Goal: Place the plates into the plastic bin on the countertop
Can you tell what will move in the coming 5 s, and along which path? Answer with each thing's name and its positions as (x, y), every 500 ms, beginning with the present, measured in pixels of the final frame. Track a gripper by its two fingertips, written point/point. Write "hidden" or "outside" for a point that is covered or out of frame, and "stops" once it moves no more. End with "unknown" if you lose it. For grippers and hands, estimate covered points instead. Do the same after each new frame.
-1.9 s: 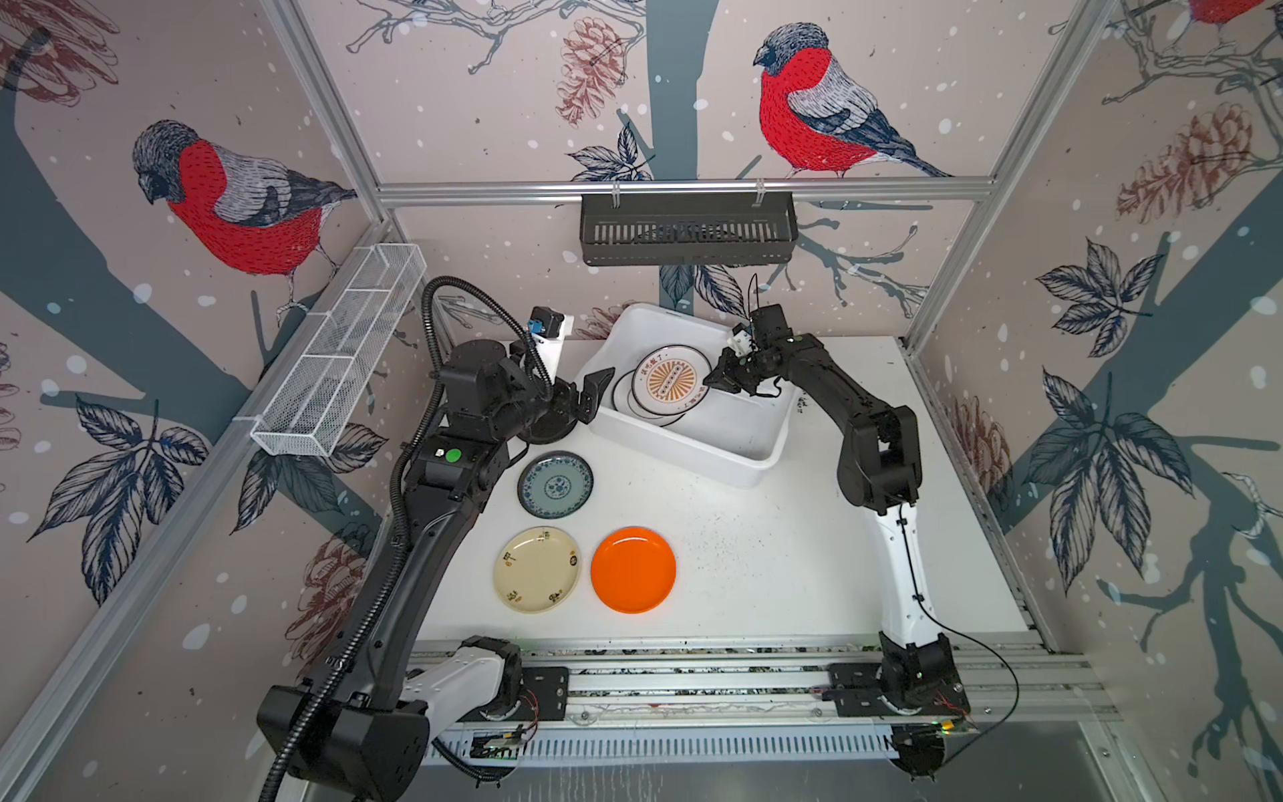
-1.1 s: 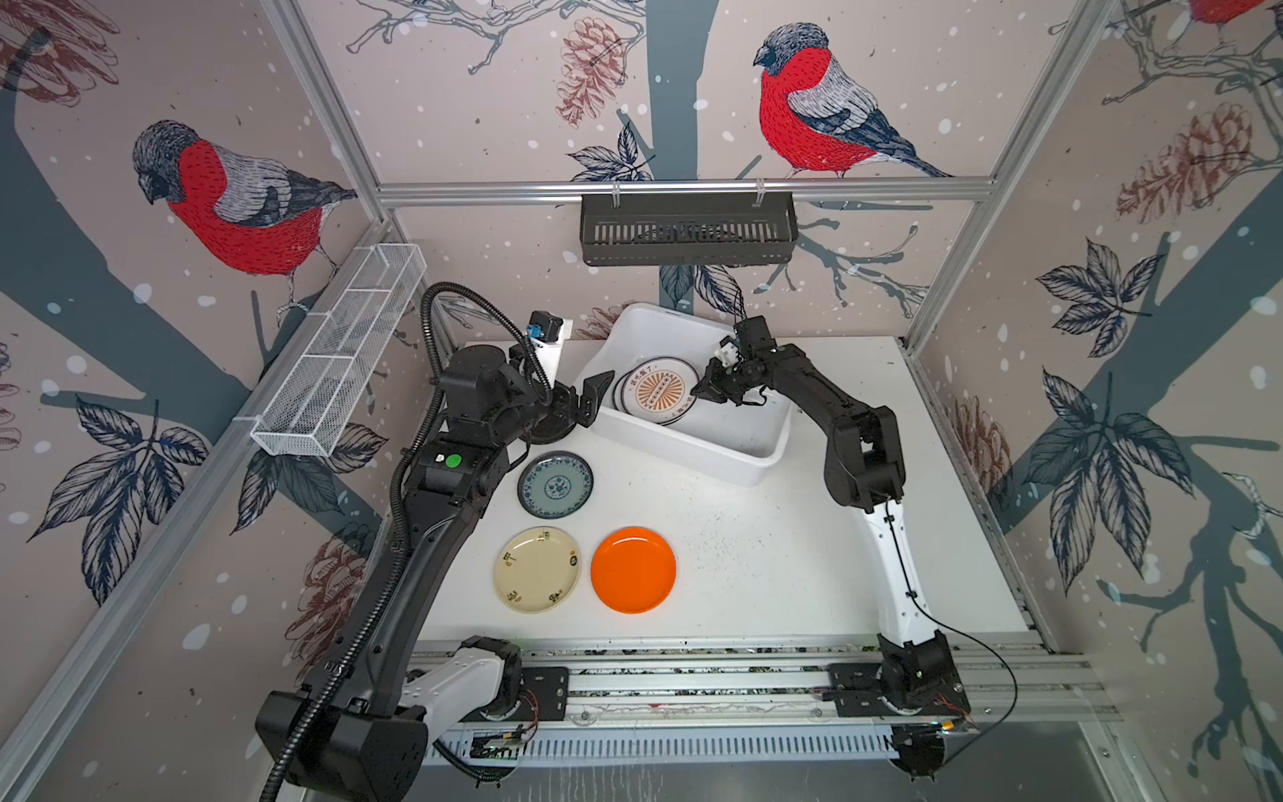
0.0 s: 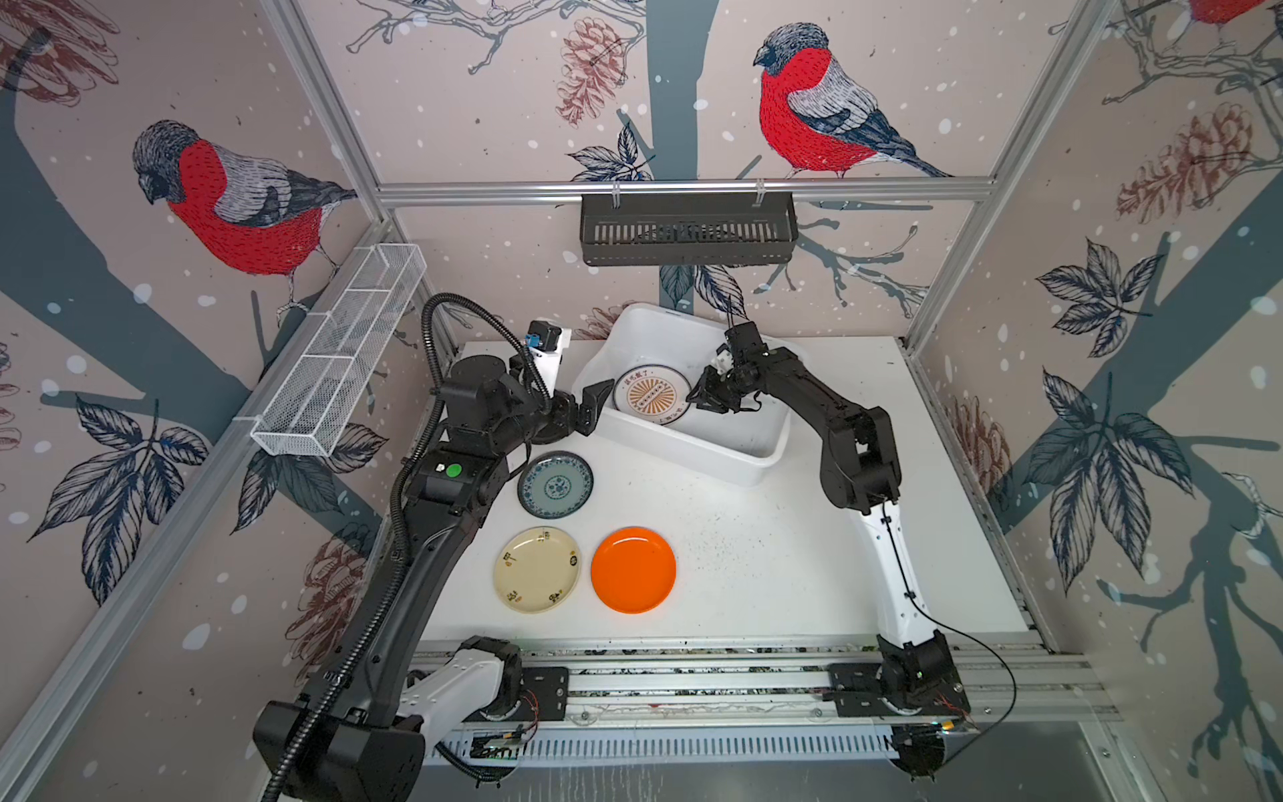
robot's left gripper: (562, 357)/(611, 381) (562, 357)/(611, 380) (562, 357)/(611, 380) (562, 359)/(611, 382) (563, 361)/(612, 384) (563, 362)/(612, 384) (559, 374)/(608, 396) (568, 408)/(611, 436) (586, 466)/(614, 496) (594, 513)/(612, 539) (603, 531)/(615, 549)
robot's right gripper: (689, 393)/(698, 399) (694, 389)/(706, 397) (682, 399)/(695, 407) (674, 397)/(686, 406) (670, 399)/(682, 407) (677, 390)/(689, 399) (691, 370)/(704, 378) (708, 355)/(721, 362) (718, 406)/(729, 411) (733, 437)/(743, 442) (734, 441)/(744, 448)

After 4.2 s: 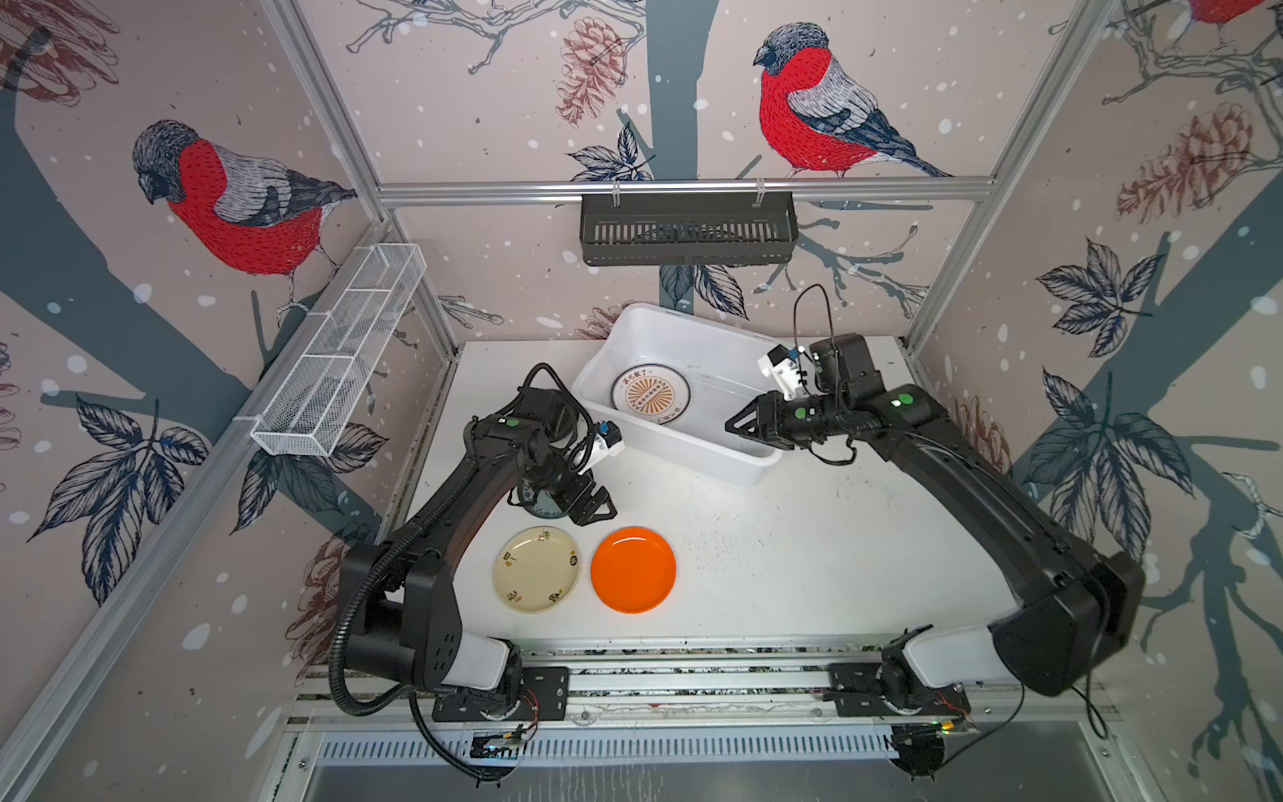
orange plate: (634, 569) (634, 569) (634, 569) (634, 569) (634, 569) (630, 575) (626, 575) (623, 556) (624, 528) (629, 499) (654, 423)
robot's left gripper: (590, 485)/(614, 515) (599, 524)/(615, 546) (602, 537)/(614, 554) (601, 543)/(609, 554) (604, 546)/(610, 554) (606, 548)/(609, 551) (608, 543)/(609, 545) (606, 519)/(607, 521) (606, 500)/(607, 502) (609, 463)/(611, 465) (626, 390)/(628, 392)
robot's right gripper: (725, 426)/(736, 431) (735, 440)/(745, 446) (733, 442)/(743, 448) (731, 441)/(739, 446) (727, 439)/(735, 445) (728, 436)/(736, 442) (728, 433)/(736, 439) (732, 426)/(739, 432) (737, 420)/(744, 425) (740, 408)/(747, 413) (750, 400)/(756, 405)

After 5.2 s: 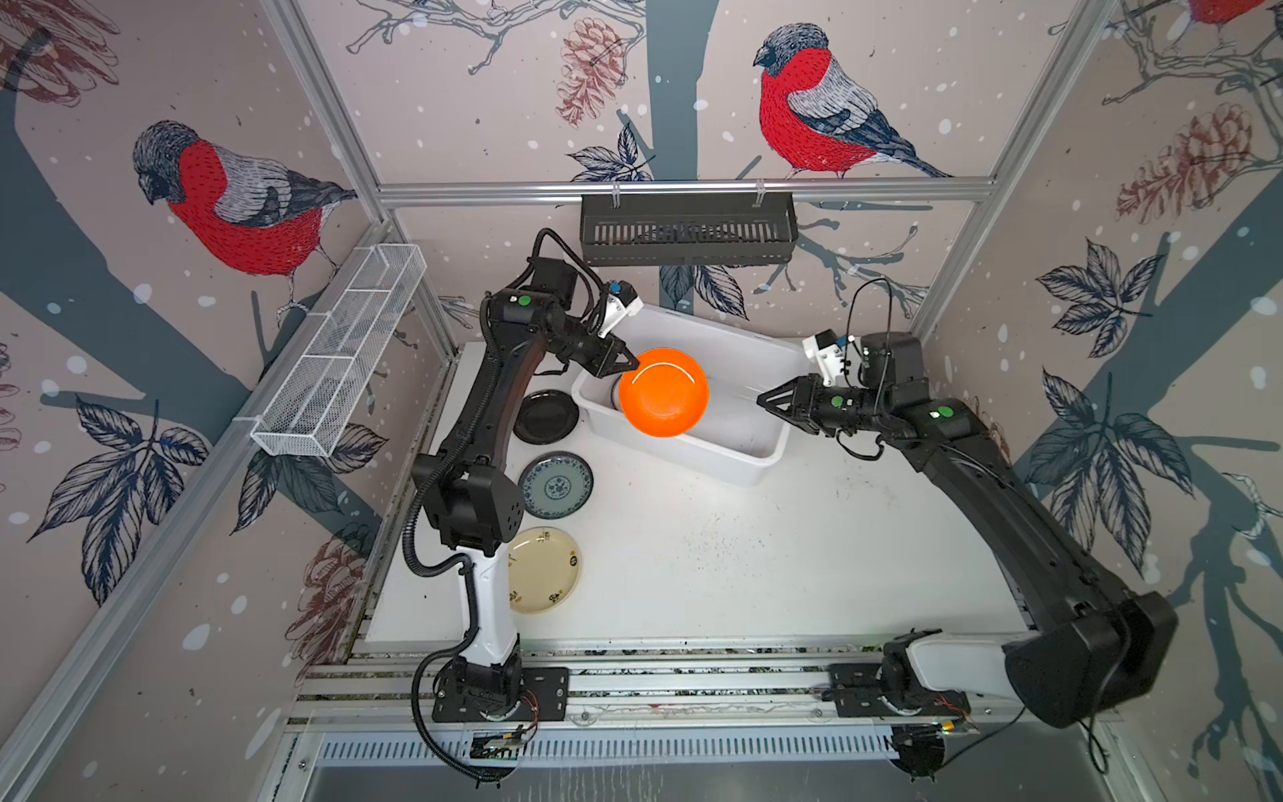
orange plate: (664, 393) (700, 371) (723, 389) (733, 410) (736, 419) stops
robot's left gripper: (636, 363)/(637, 365) (670, 349)/(672, 350) (704, 375)/(706, 375) (710, 393)/(712, 393) (711, 400)/(713, 401) (709, 400)/(713, 401) (708, 403)/(713, 405) (707, 388)/(719, 391) (697, 354)/(719, 368) (630, 346)/(659, 366) (534, 433)/(565, 447)
robot's right gripper: (758, 400)/(764, 405) (774, 410)/(781, 416) (786, 416)/(793, 424) (781, 423)/(788, 431) (780, 426)/(787, 434) (778, 427)/(784, 435) (777, 425)/(784, 433) (775, 422)/(781, 430) (772, 411)/(781, 419) (755, 399)/(764, 405) (717, 403)/(725, 407)

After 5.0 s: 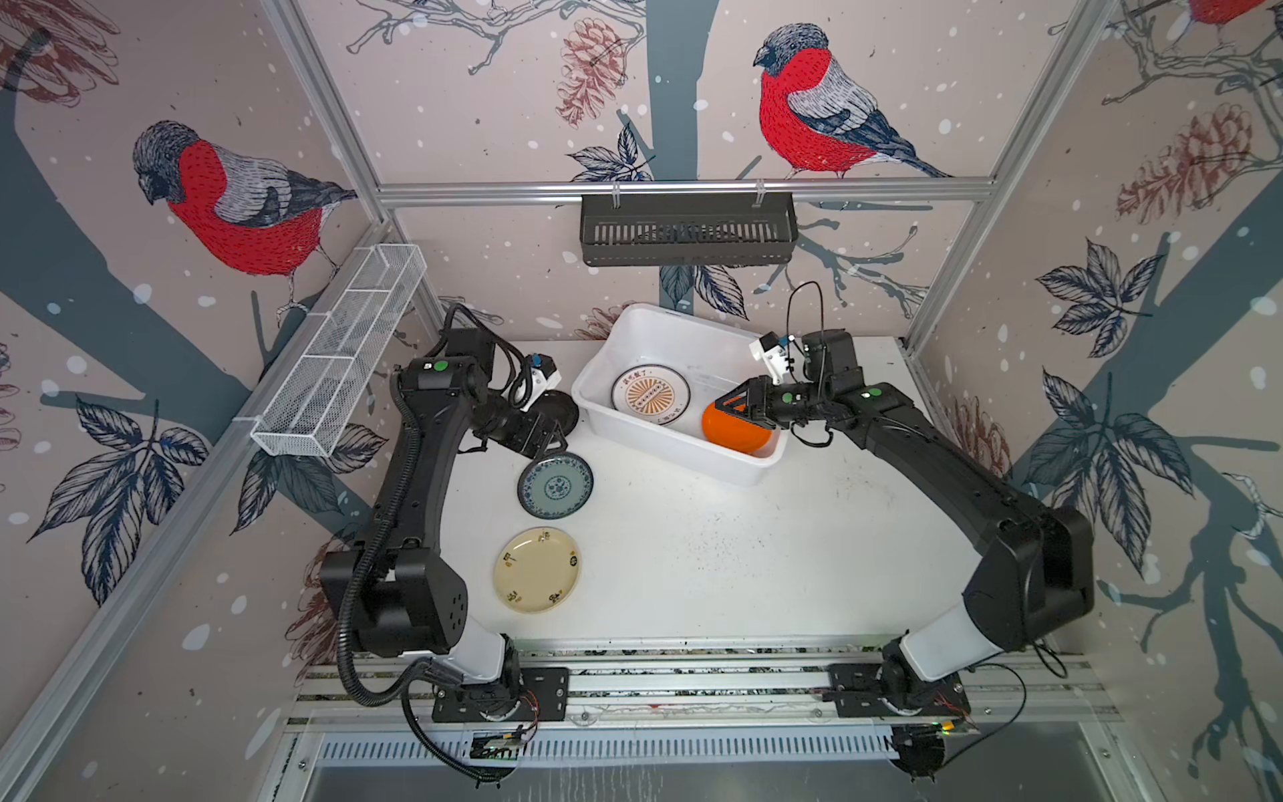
cream plate: (535, 567) (535, 567) (535, 567) (535, 567) (535, 567) (539, 570) (543, 571) (549, 569) (546, 553) (551, 518) (568, 463)
robot's left gripper: (534, 433)/(565, 447) (501, 515)/(528, 526) (492, 535)/(516, 544) (503, 544)/(520, 548) (507, 549)/(521, 553) (512, 556)/(521, 559) (515, 558)/(519, 559) (521, 556)/(523, 557) (514, 529)/(517, 530) (518, 509)/(520, 510) (534, 443)/(536, 444)

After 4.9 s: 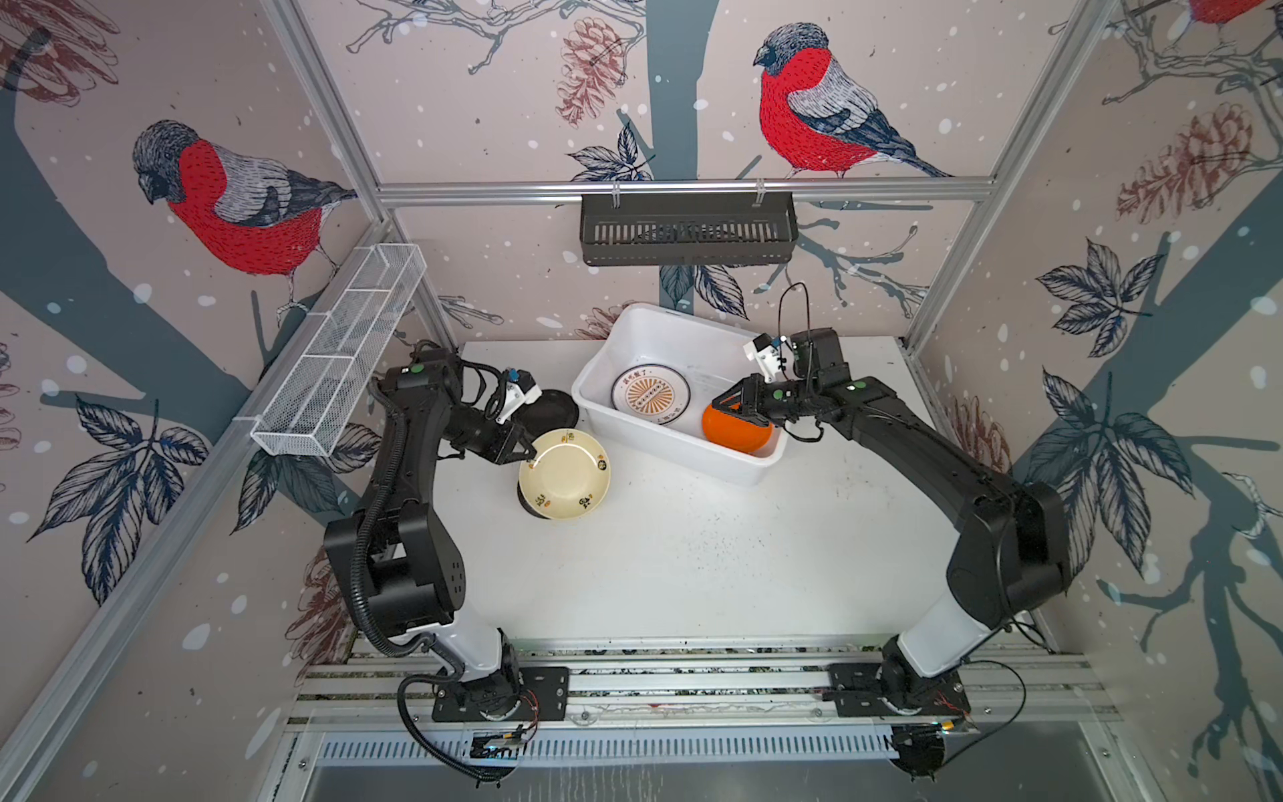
cream plate: (563, 473) (603, 406) (661, 376) (711, 382) (725, 397) (730, 410) (732, 414) (732, 416) (733, 420) stops
robot's left gripper: (532, 453)/(535, 454) (568, 379)/(570, 380) (629, 353)/(631, 354) (683, 365)/(685, 366) (698, 382)/(700, 383) (703, 397)/(705, 398) (705, 400)/(707, 401) (706, 400)/(708, 401) (707, 405)/(711, 407) stops
robot's right gripper: (714, 402)/(720, 405) (726, 393)/(732, 397) (742, 398)/(748, 403) (770, 415)/(777, 421) (779, 423)/(786, 429) (778, 425)/(785, 432) stops

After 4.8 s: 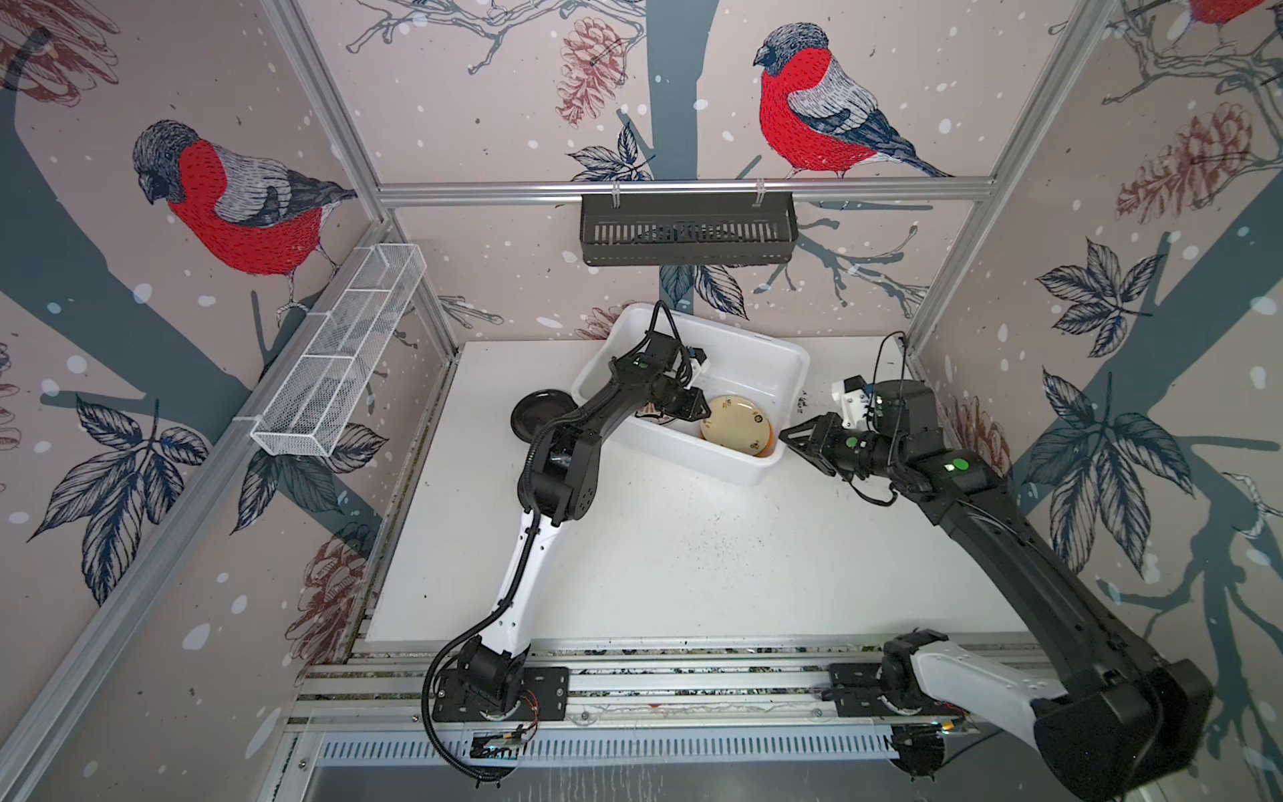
robot's left gripper: (704, 412)/(711, 414) (701, 416)/(713, 419) (700, 385)/(718, 391) (616, 355)/(641, 364) (526, 433)/(559, 436) (511, 470)/(538, 468) (505, 488)/(532, 486) (513, 493)/(534, 490) (524, 491)/(537, 489) (531, 490)/(538, 488) (536, 489)/(539, 488)
robot's right gripper: (779, 434)/(786, 441) (779, 433)/(786, 440) (774, 421)/(782, 429) (744, 404)/(753, 409) (689, 394)/(697, 397) (681, 392)/(687, 395) (690, 397)/(696, 400) stops

